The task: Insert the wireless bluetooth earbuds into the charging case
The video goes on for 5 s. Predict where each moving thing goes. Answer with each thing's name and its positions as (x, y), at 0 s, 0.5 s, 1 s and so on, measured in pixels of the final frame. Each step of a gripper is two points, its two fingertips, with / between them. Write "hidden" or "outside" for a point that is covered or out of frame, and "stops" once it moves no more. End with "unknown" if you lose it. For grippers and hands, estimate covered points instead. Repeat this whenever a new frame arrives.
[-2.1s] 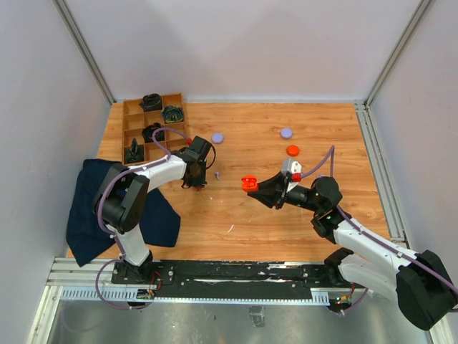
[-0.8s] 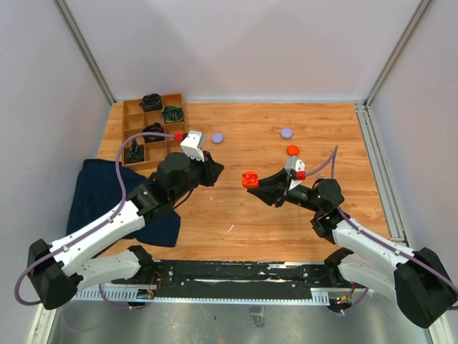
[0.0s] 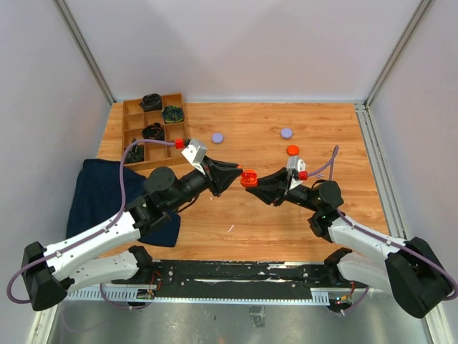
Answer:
orange earbud: (240, 168) (246, 172) (248, 174) (249, 176) (248, 177) (249, 178) (249, 178) (250, 178) (248, 180) (248, 181) hidden
robot's left gripper: (239, 166)/(242, 169) (243, 170)/(246, 173) (245, 172)/(248, 175) (246, 173)/(249, 176) (245, 175)/(249, 180) (240, 174)/(249, 183) (232, 173)/(246, 182) (226, 171)/(242, 178) (231, 168)/(243, 179) (246, 179)/(251, 188) (247, 175)/(249, 184)

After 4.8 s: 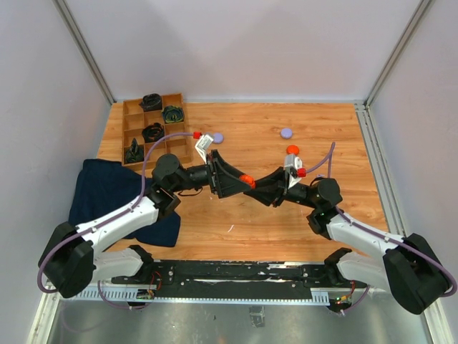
orange charging case: (247, 182) (246, 190) (253, 207) (258, 214) (260, 213) stops
robot's left gripper: (248, 178)/(251, 186) (240, 171)/(245, 181) (197, 150)/(219, 155) (167, 157)/(193, 160) (157, 155)/(183, 155) (161, 154)/(187, 155) (174, 156)/(199, 158) (194, 145)/(217, 143) (202, 131)/(222, 128) (207, 137)/(224, 136) (210, 137)/(222, 136)
robot's right gripper: (244, 190)/(245, 185) (244, 197)/(245, 192) (253, 212)/(256, 210) (259, 221)/(263, 220) (260, 217)/(267, 217) (266, 213)/(284, 210) (279, 201)/(303, 196) (293, 187)/(320, 183) stops

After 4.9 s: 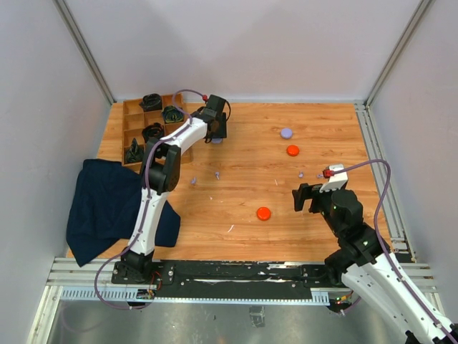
purple charging case: (216, 138) (215, 147) (218, 150) hidden (245, 152) (247, 153) (250, 155) (250, 154) (250, 159) (248, 164) (246, 167)
robot's left gripper: (210, 137)/(222, 136) (207, 147)/(219, 146) (216, 149)/(228, 147) (233, 148)/(245, 148) (238, 149)/(251, 150) (242, 151)/(255, 152) (243, 152)/(257, 153) (240, 152)/(261, 155) (225, 144)/(243, 153) (231, 150)/(239, 165) (240, 162)/(242, 173)
robot's right gripper: (294, 190)/(321, 186) (286, 193)/(311, 187) (272, 184)/(293, 174) (260, 180)/(278, 170) (251, 172)/(266, 160) (245, 168)/(256, 157) (247, 162)/(251, 157) (247, 160)/(249, 158) (249, 164)/(251, 160) (249, 169)/(249, 165) (247, 172)/(247, 168)

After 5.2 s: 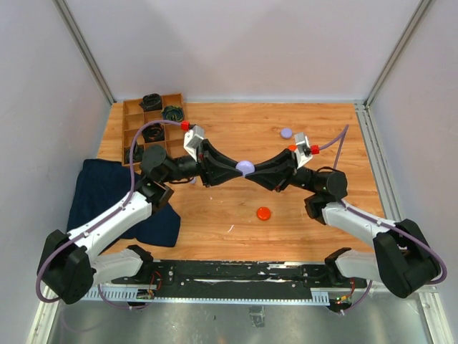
purple charging case: (245, 168) (244, 168) (241, 168) (241, 169) (241, 170) (240, 170) (240, 171) (239, 175) stops
robot's left gripper: (241, 166)/(242, 172) (241, 165)/(242, 170) (236, 166)/(237, 172) (237, 168)/(238, 174) (236, 167)/(237, 173) (236, 167)/(238, 173) (236, 168)/(237, 175) (233, 163)/(238, 183) (233, 161)/(240, 184) (231, 158)/(240, 179) (228, 153)/(238, 175)
robot's right gripper: (246, 173)/(246, 169) (245, 181)/(244, 169) (245, 182)/(246, 170) (240, 178)/(241, 169) (239, 177)/(239, 171) (238, 177)/(239, 170) (238, 178)/(238, 172) (237, 182)/(237, 176) stops

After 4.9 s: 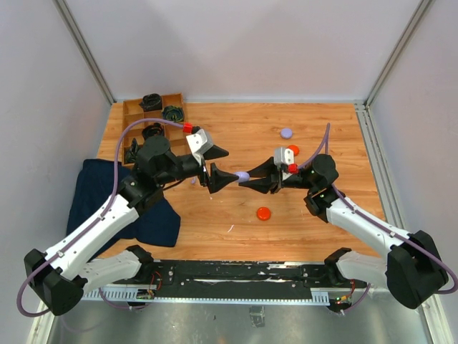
purple charging case: (241, 176) (242, 177) (241, 175) (241, 173) (243, 175) (253, 180) (258, 180) stops
robot's left gripper: (228, 154)/(238, 176) (228, 154)/(239, 177) (229, 157)/(241, 179) (226, 151)/(239, 173) (225, 151)/(238, 171) (210, 158)/(231, 165) (206, 168)/(227, 168) (210, 171)/(224, 170) (212, 172)/(221, 171) (214, 173)/(219, 172) (211, 177)/(215, 177)
robot's right gripper: (239, 182)/(239, 176) (239, 183)/(239, 176) (239, 182)/(239, 176) (240, 182)/(240, 176) (241, 183)/(241, 177) (252, 189)/(254, 183) (258, 188)/(260, 183) stops

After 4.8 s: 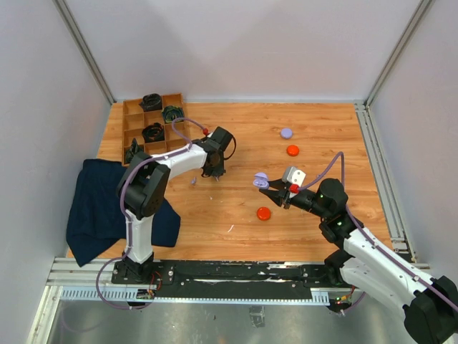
purple charging case: (260, 181) (260, 181) (257, 180) (253, 177) (251, 176) (250, 176) (250, 176) (250, 176) (253, 176) (256, 177) (257, 179)
purple earbud: (216, 178) hidden hidden hidden (250, 173) (253, 175) (253, 177) (252, 178) (255, 178) (258, 179) (258, 181)
robot's left gripper: (214, 174)/(218, 174) (214, 170)/(218, 169) (225, 156)/(229, 156) (235, 158)/(239, 160) (246, 168)/(249, 171) (251, 170)/(254, 174) (251, 172)/(254, 176) (251, 170)/(258, 180) (244, 167)/(256, 180) (218, 163)/(233, 169) (193, 170)/(207, 168)
robot's right gripper: (260, 189)/(262, 183) (258, 189)/(261, 184) (256, 188)/(258, 183) (252, 186)/(254, 180) (248, 184)/(249, 178) (247, 185)/(248, 179) (248, 185)/(249, 179) (248, 185)/(249, 179) (250, 183)/(252, 177) (255, 185)/(257, 179) (256, 187)/(258, 182)

